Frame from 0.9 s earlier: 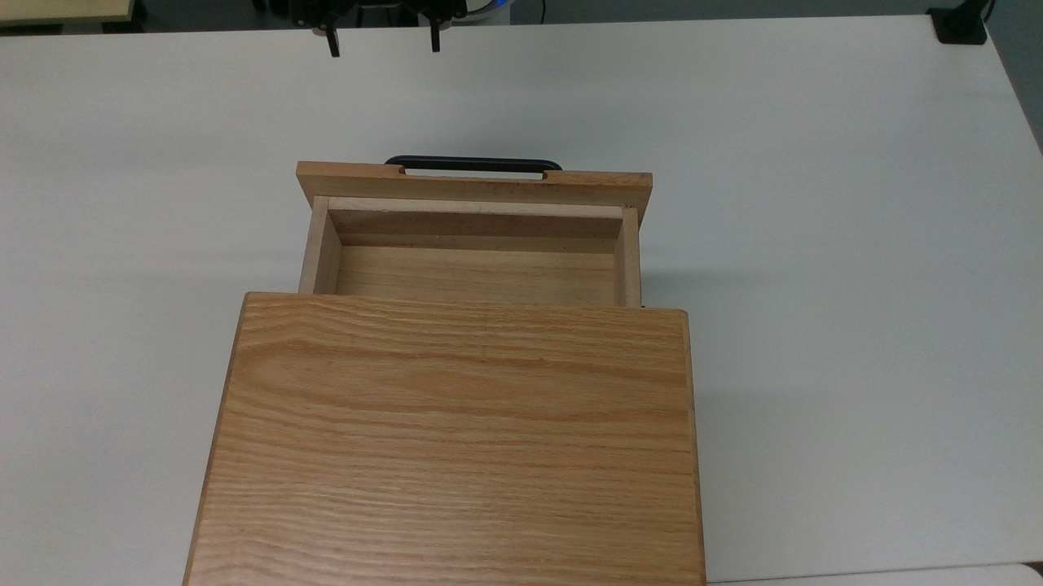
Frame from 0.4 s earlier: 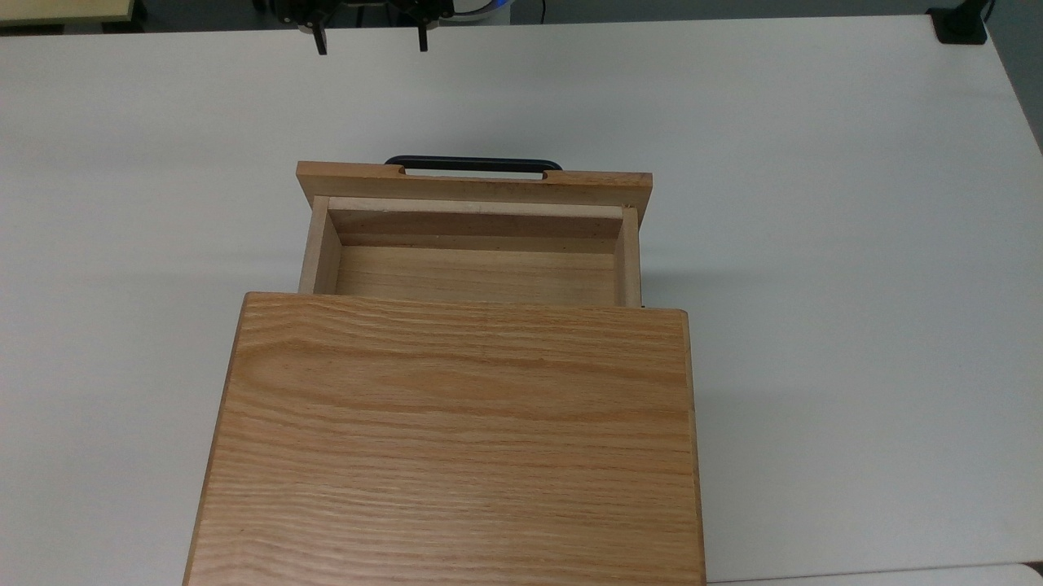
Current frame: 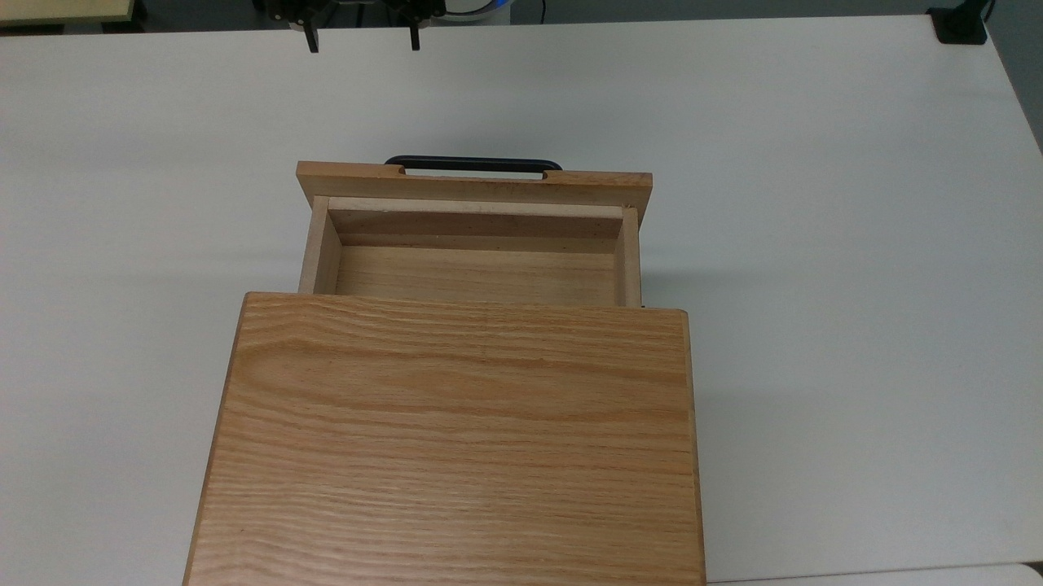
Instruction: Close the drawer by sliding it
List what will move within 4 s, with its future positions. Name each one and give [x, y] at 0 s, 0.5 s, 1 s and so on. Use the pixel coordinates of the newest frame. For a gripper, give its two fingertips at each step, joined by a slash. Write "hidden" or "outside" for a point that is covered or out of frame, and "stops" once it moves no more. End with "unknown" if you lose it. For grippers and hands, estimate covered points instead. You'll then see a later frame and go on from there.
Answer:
wooden drawer with black handle: [471, 298] [471, 298] [471, 298] [471, 298] [470, 319] [466, 386] [463, 446] [461, 454] [461, 454]
black robot gripper: [315, 52]/[416, 49] [318, 54]/[412, 50] [372, 54]/[393, 53] [421, 109]/[429, 108] [474, 188]/[482, 188] [486, 261]/[494, 261] [478, 310]/[486, 310] [479, 298]/[490, 298] [448, 168]/[489, 168]

